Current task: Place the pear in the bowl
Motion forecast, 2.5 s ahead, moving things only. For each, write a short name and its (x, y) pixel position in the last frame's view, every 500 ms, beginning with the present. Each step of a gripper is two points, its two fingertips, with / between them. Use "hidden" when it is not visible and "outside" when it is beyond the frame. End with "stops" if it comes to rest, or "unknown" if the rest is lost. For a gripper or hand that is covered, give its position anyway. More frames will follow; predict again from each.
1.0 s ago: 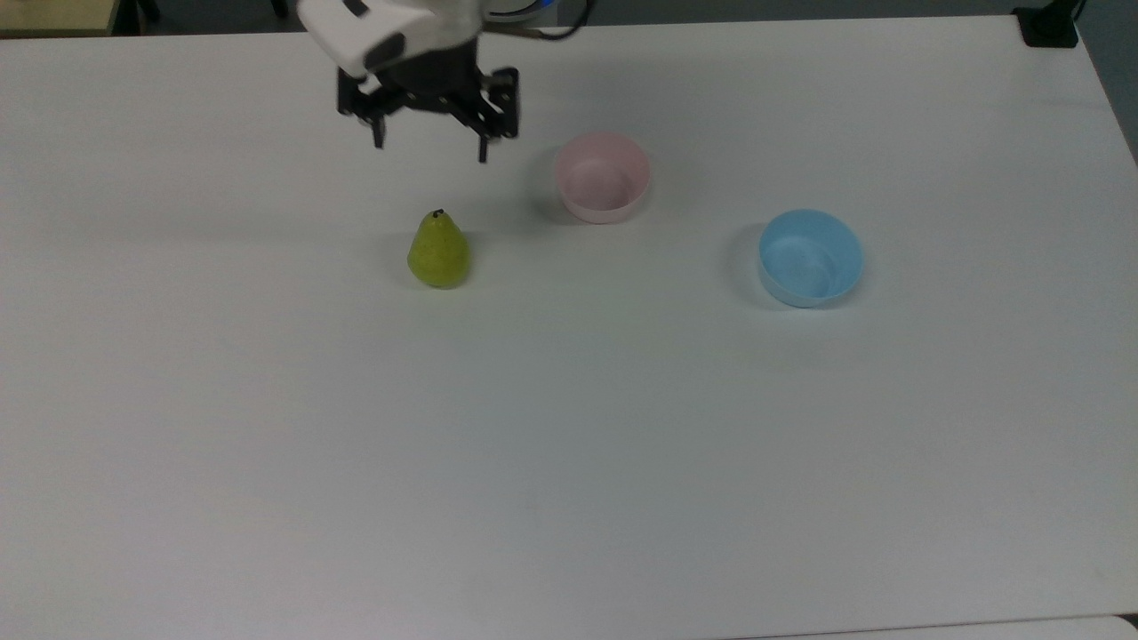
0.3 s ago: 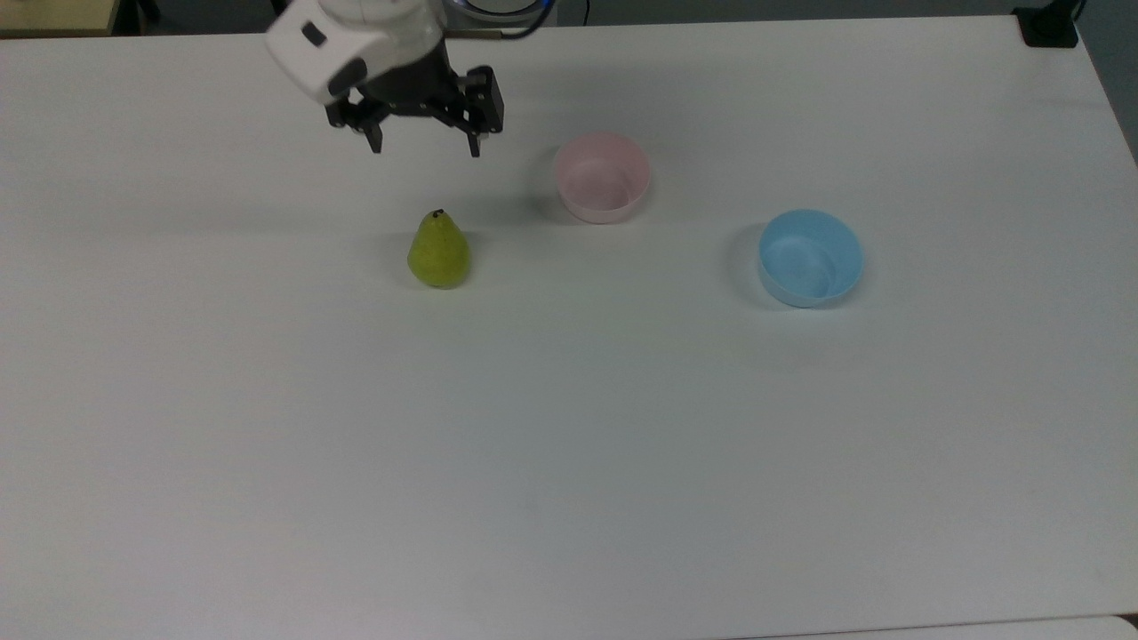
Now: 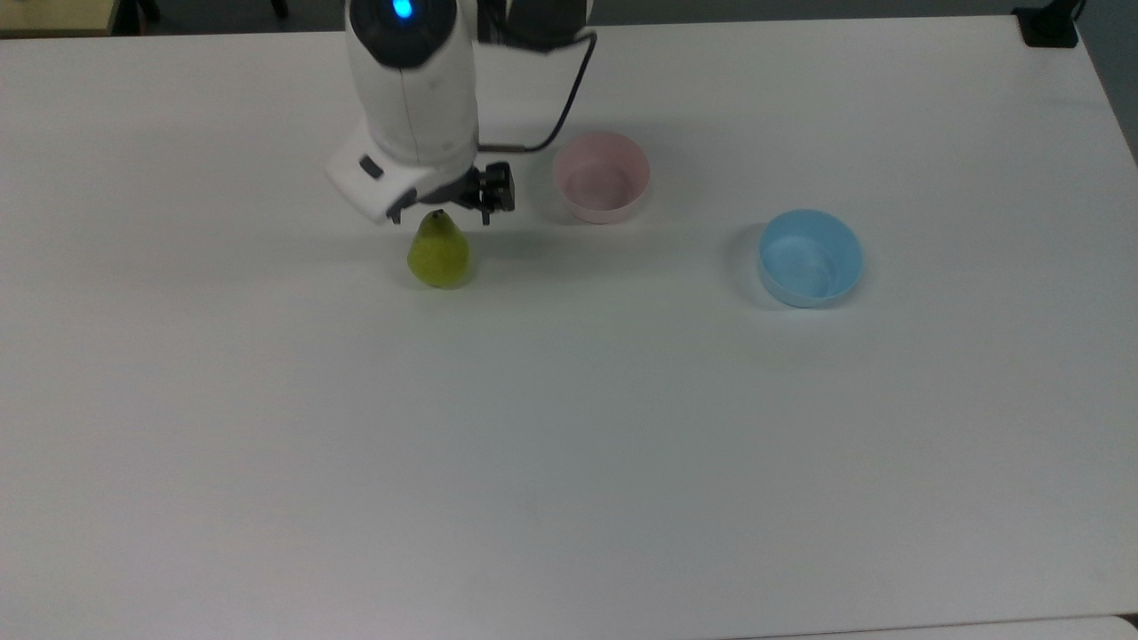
green pear: (439, 252) (441, 252) (439, 225) (580, 152) (609, 166) (602, 180)
gripper: (404, 212)/(484, 214) (413, 252)/(477, 252) (407, 228)/(461, 229) (555, 148)/(608, 139) (600, 183)/(646, 171) (584, 184)/(655, 167)

